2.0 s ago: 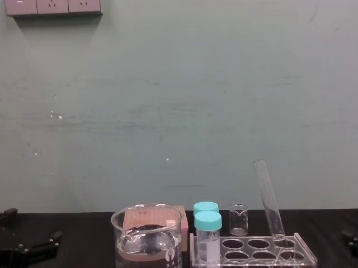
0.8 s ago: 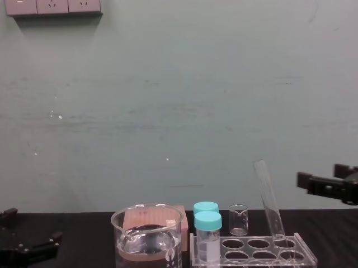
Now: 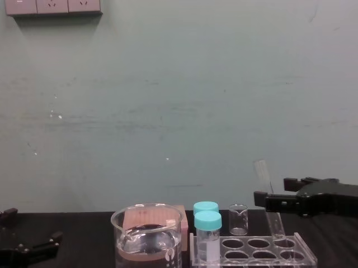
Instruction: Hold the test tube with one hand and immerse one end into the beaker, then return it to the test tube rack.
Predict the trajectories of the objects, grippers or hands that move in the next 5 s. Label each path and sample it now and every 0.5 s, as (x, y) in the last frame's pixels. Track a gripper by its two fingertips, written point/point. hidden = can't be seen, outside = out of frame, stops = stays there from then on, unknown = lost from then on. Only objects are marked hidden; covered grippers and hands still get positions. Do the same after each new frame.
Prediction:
glass test tube: (276, 223) (276, 223) (276, 223) (276, 223) (276, 223) (276, 223) (277, 222) (278, 219) (279, 213) (281, 183) (290, 111)
right gripper: (258, 199)/(288, 184) (245, 200)/(275, 186) (243, 200)/(273, 186) (243, 200)/(273, 186) (244, 199)/(272, 186) (247, 198)/(269, 187) (252, 195)/(264, 189) (255, 191)/(263, 187) (257, 184)/(266, 179) (263, 149)/(272, 145) (274, 82)/(284, 79)

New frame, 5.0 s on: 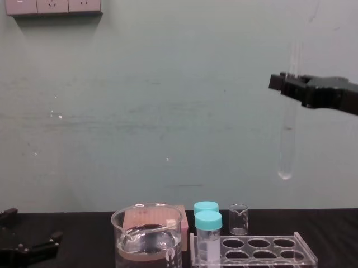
glass test tube: (290, 111) (297, 102) (298, 106) (297, 108) (296, 109) (296, 110) (267, 101) (227, 111) (180, 133) (151, 155) (149, 176)
right gripper: (274, 82)/(284, 79) (281, 72)/(291, 69) (281, 76)/(291, 73) (280, 78)/(290, 75) (279, 79)/(290, 76) (279, 80)/(289, 77) (251, 71)/(261, 68) (211, 81)/(220, 77) (162, 102)/(171, 98) (131, 124)/(140, 120) (129, 147)/(137, 143)

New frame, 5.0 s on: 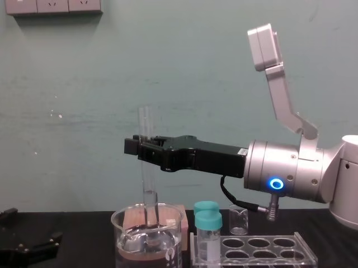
glass test tube: (149, 175) (151, 189) (152, 193) stops
right gripper: (129, 146)/(137, 142) (131, 159)/(139, 154) (131, 163)/(140, 158) stops

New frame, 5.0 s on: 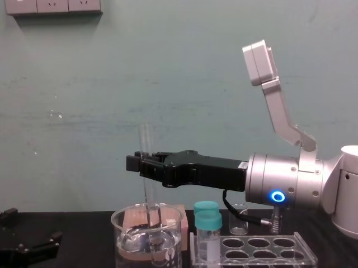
glass test tube: (151, 193) (151, 194) (153, 172) (156, 135) (191, 93) (263, 102) (293, 135) (291, 171) (288, 182) (286, 188) (286, 198)
right gripper: (130, 163)/(139, 159) (130, 164)/(139, 159) (133, 142)/(141, 137) (136, 103)/(145, 99) (172, 62)/(181, 58) (246, 72)/(256, 68) (276, 104)/(286, 101) (274, 138)/(283, 135) (270, 149)/(280, 146) (269, 156)/(278, 152) (268, 167)/(278, 164)

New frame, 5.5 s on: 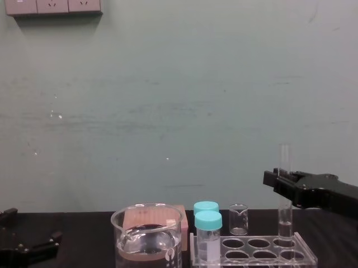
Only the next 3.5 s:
glass test tube: (285, 209) (282, 216) (281, 218) (279, 219) (276, 222) stops
right gripper: (268, 178)/(277, 175) (265, 186)/(274, 183) (263, 189)/(272, 185) (260, 190)/(275, 185) (255, 189)/(281, 181) (280, 152)/(310, 144) (336, 177)/(357, 170) (322, 210)/(357, 205)

